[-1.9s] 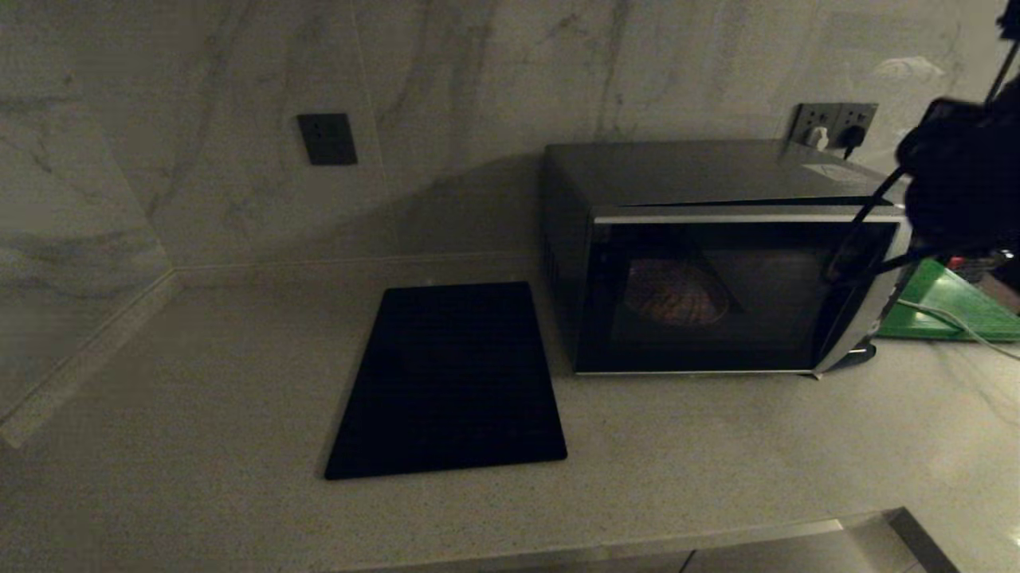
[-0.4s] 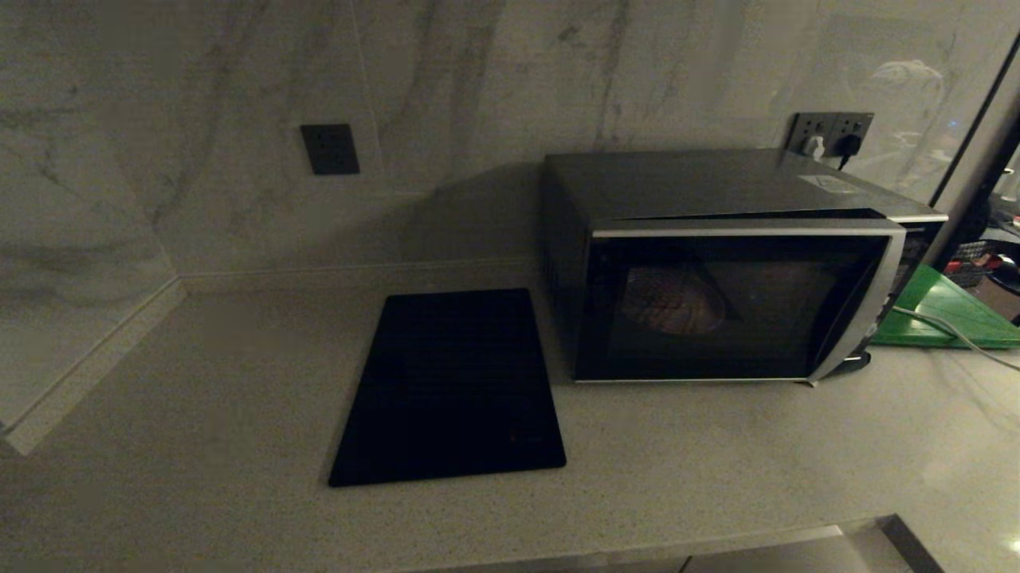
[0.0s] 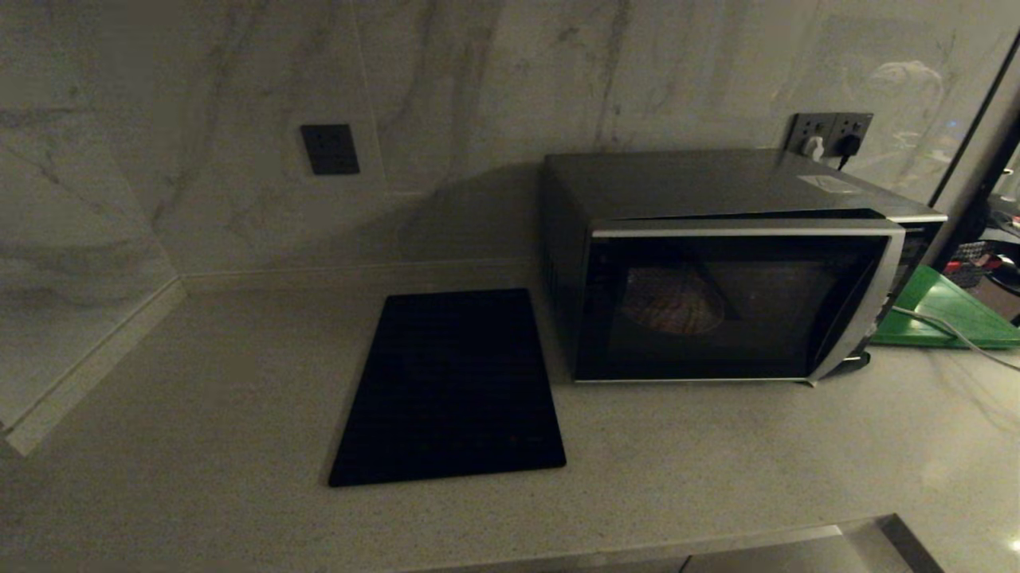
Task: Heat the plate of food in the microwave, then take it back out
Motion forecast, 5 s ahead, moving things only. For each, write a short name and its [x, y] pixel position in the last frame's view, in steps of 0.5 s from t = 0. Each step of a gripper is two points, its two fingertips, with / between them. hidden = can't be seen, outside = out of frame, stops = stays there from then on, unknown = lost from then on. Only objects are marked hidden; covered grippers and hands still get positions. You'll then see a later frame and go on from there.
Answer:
black robot gripper: outside outside outside outside outside outside [908, 193]/[912, 199] [888, 198]/[892, 205] [865, 204]/[869, 212] [875, 206]/[878, 214] [885, 208]/[888, 216]

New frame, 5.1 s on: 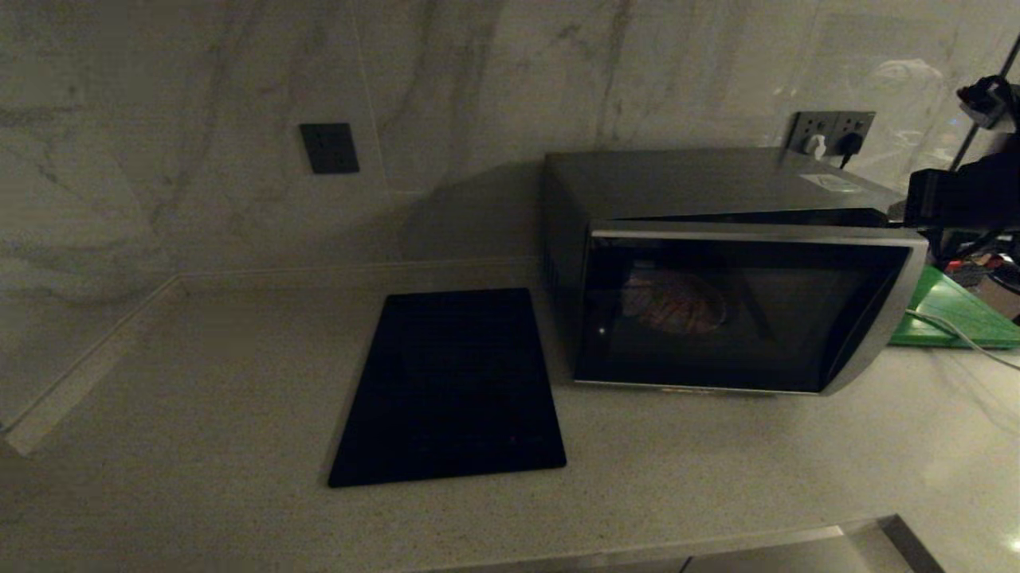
microwave door: [743, 309] [743, 309] [743, 309] [744, 310] [751, 316] [758, 324] [765, 333] [765, 333] [765, 333] [772, 347] [778, 362]
black robot gripper: [886, 209]/[889, 216] [901, 196]/[904, 204] [881, 200]/[885, 208] [869, 215]/[873, 223] [881, 226]/[885, 234] [902, 249]/[905, 257] [928, 280]/[931, 288] [893, 219]/[896, 227] [838, 234]/[841, 242] [850, 255]/[853, 264] [860, 276]/[863, 286]

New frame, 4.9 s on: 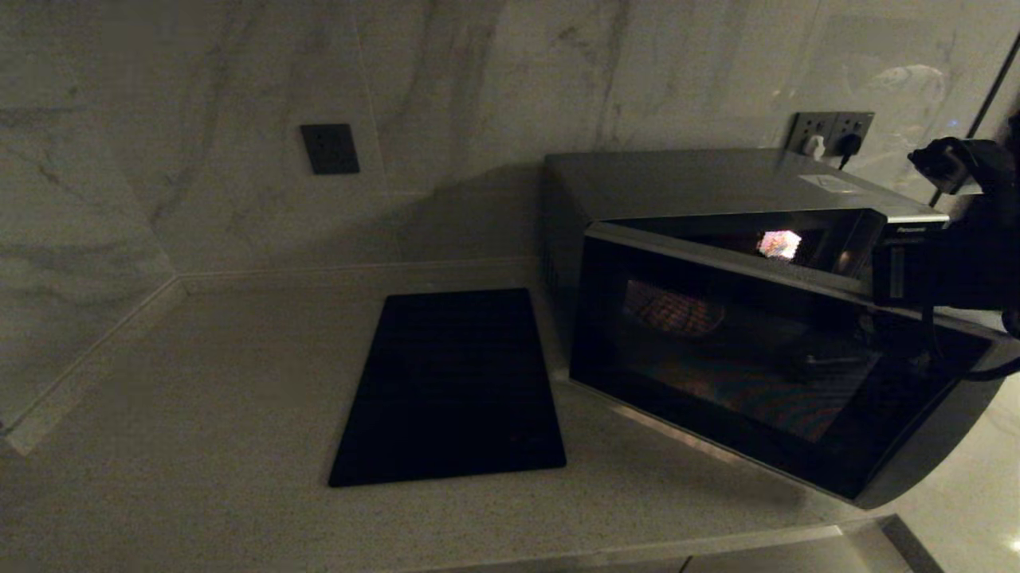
microwave door: [778, 360] [783, 380] [778, 399] [753, 415] [716, 427] [680, 438] [658, 444] [649, 446] stops
black robot gripper: [861, 274]/[864, 283] [853, 294]/[856, 303] [838, 309]/[841, 319] [804, 325]/[807, 334] [758, 341]/[761, 351] [712, 357]/[715, 367] [681, 364]/[684, 376] [677, 373]/[680, 384] [696, 358]/[700, 369] [806, 368]/[809, 378] [915, 379]/[918, 387]

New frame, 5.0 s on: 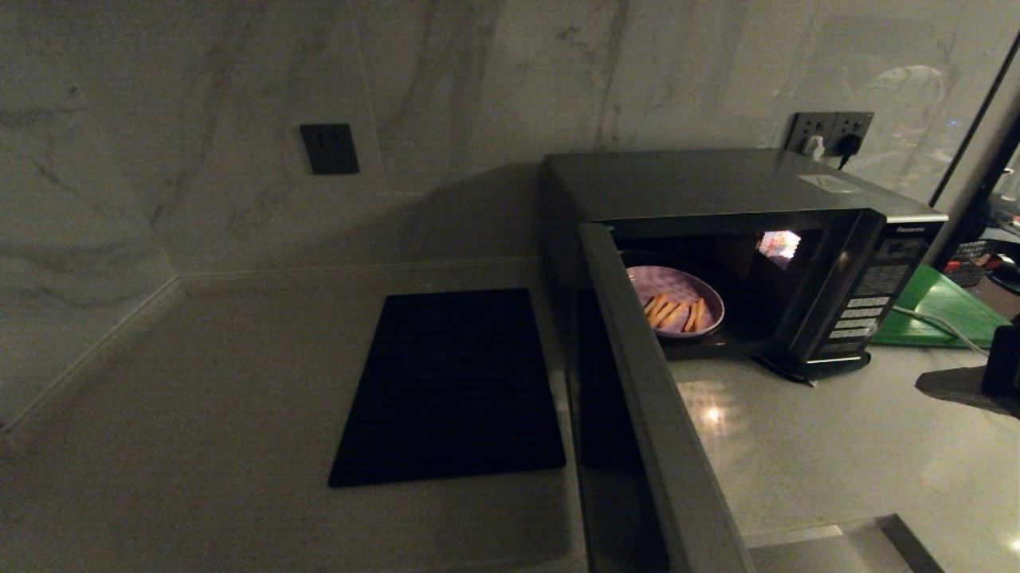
black robot gripper: [915, 379]/[918, 387] [877, 358]/[881, 366] [808, 299]/[824, 338] [754, 278]/[787, 330] [729, 283]/[764, 340] [709, 291]/[742, 352] [696, 299]/[725, 352] [691, 307]/[715, 350] [689, 313]/[710, 351] [687, 317]/[705, 352] [688, 323]/[701, 347]

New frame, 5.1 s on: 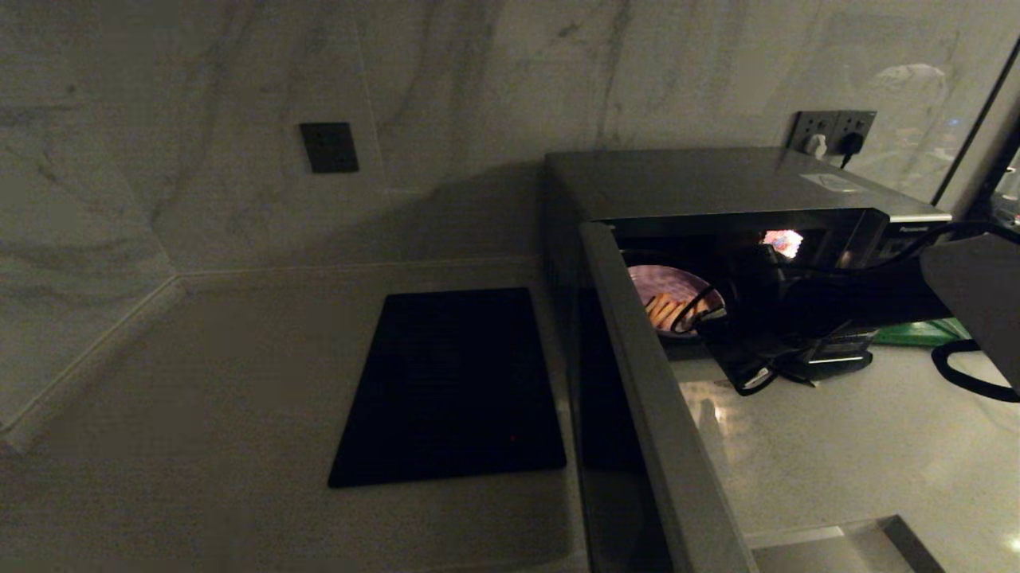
purple plate with fries: [669, 301] [670, 301] [672, 302] [676, 303] [686, 309] [697, 315] [728, 332] [795, 360] [922, 409] [1014, 456] [1015, 479]
black robot gripper: [688, 325]/[700, 345] [692, 328]/[697, 337] [693, 327]/[698, 336] [695, 323]/[699, 332] [709, 321]/[714, 331] [725, 321]/[730, 331] [771, 338]/[775, 348] [852, 366]/[856, 377] [943, 398]/[947, 409] outside outside

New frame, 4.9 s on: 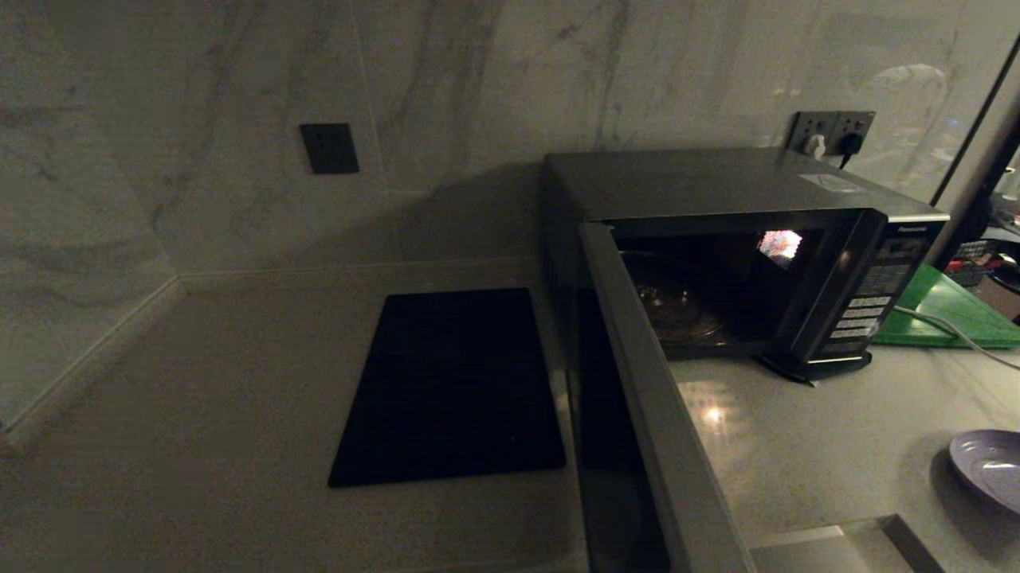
black robot gripper: outside outside outside outside outside outside outside [900, 256]/[906, 266] [767, 353]/[773, 366] [652, 382]/[657, 396] [588, 423]/[593, 442]

